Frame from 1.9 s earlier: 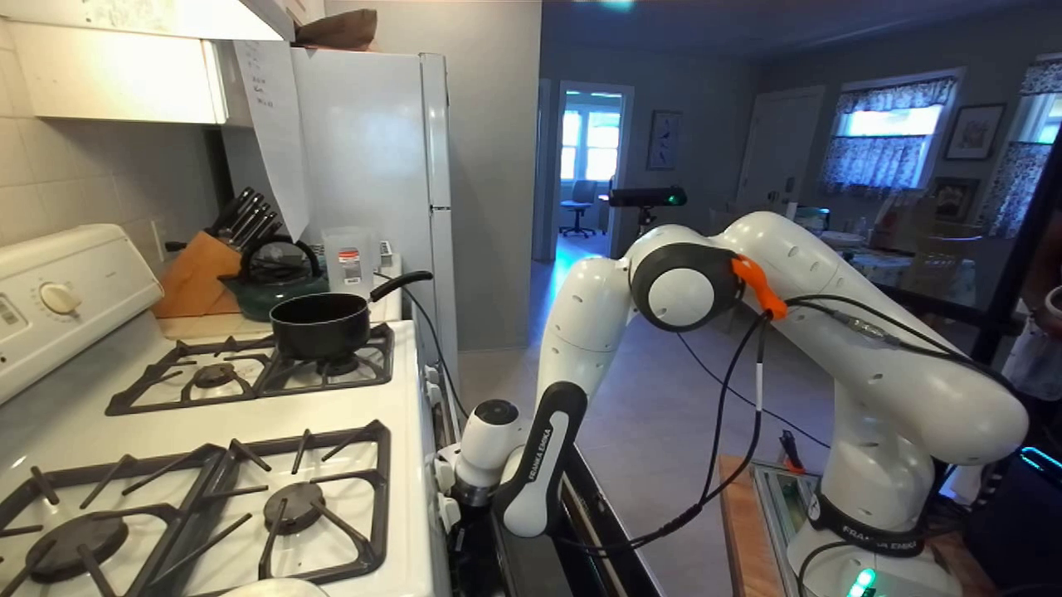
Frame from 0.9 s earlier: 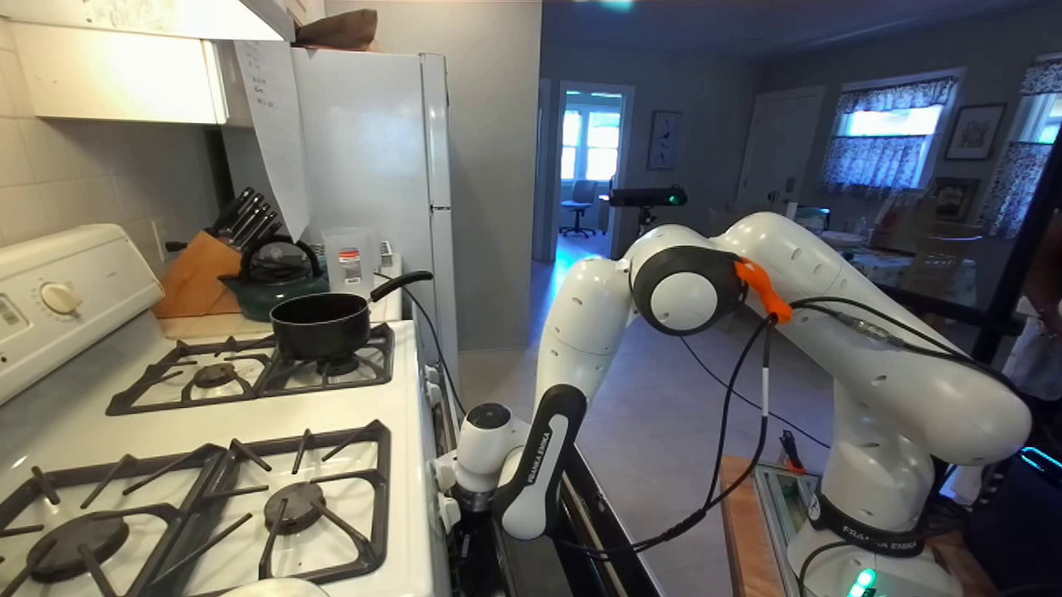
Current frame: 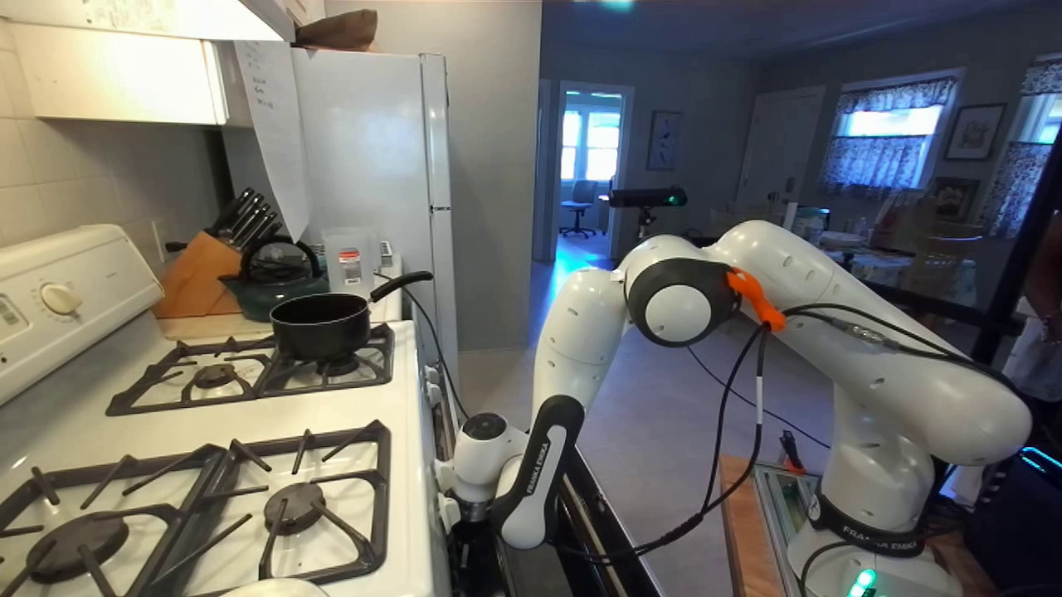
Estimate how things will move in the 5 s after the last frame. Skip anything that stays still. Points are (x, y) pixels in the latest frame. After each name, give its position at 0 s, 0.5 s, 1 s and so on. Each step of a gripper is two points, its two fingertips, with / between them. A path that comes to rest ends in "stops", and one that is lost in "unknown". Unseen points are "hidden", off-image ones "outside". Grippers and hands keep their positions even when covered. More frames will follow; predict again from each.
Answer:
gripper: (461, 563)/(461, 564) (453, 566)/(453, 567) (447, 564)/(447, 564) (445, 564)/(445, 564) (442, 564)/(442, 565) (441, 565)/(441, 565) (433, 564)/(433, 564) stops

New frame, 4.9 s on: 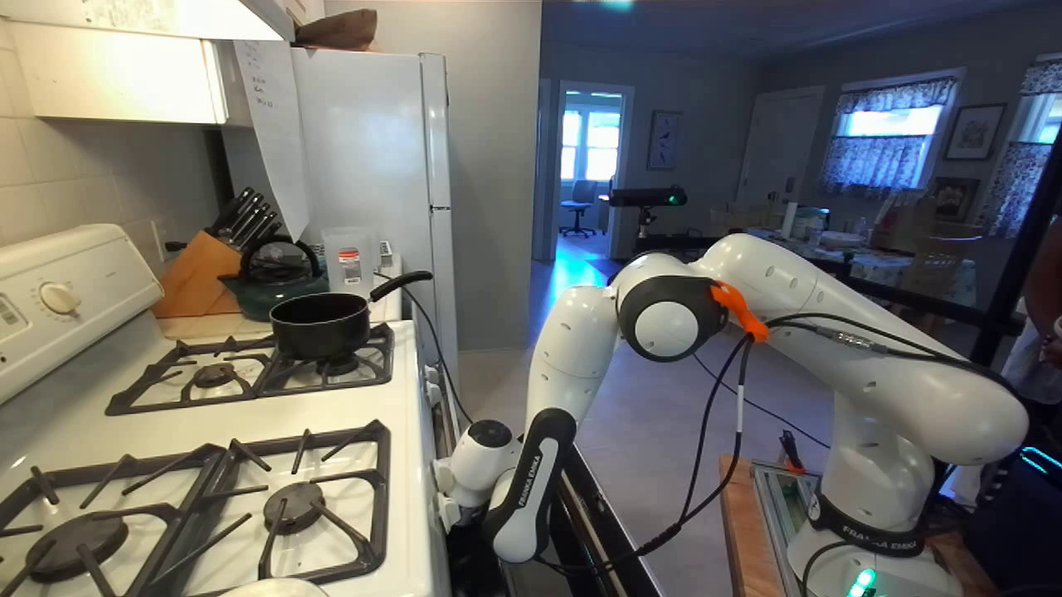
gripper: (429, 564)/(429, 565) (429, 564)/(429, 565) (432, 557)/(432, 558) (448, 546)/(447, 546) (472, 540)/(472, 540) (490, 534)/(489, 535) (498, 525)/(498, 526) (505, 528)/(505, 528) (515, 525)/(515, 526) (519, 509)/(518, 510) (513, 502)/(513, 502)

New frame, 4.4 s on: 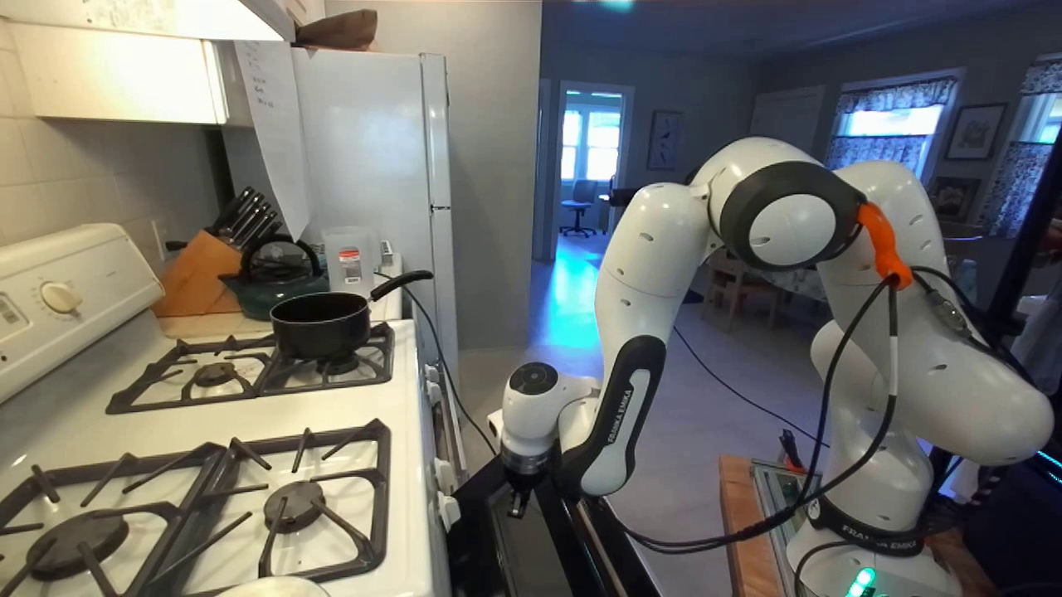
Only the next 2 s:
gripper: (518, 511)/(518, 511) (514, 504)/(514, 504) (512, 493)/(512, 494) (515, 478)/(510, 493) (514, 468)/(506, 505)

